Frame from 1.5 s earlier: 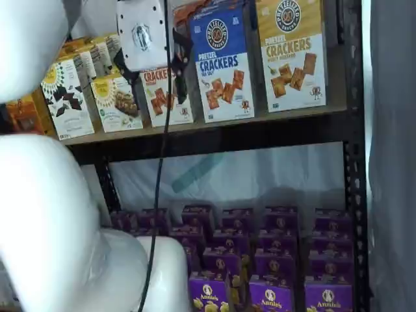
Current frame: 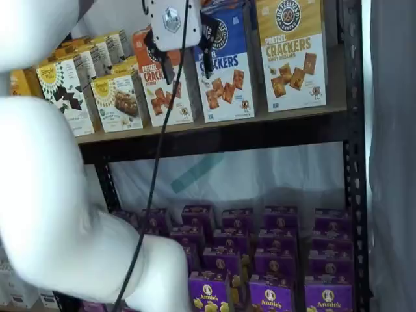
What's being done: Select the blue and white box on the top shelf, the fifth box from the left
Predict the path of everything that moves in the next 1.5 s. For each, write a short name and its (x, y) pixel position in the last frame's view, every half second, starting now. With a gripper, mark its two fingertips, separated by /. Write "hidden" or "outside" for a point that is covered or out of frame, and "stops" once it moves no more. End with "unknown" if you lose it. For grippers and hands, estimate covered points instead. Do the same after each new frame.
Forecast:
robot gripper: (169, 84)/(209, 79) (177, 79)/(218, 74) (181, 80)/(220, 75) (184, 77)/(224, 72)

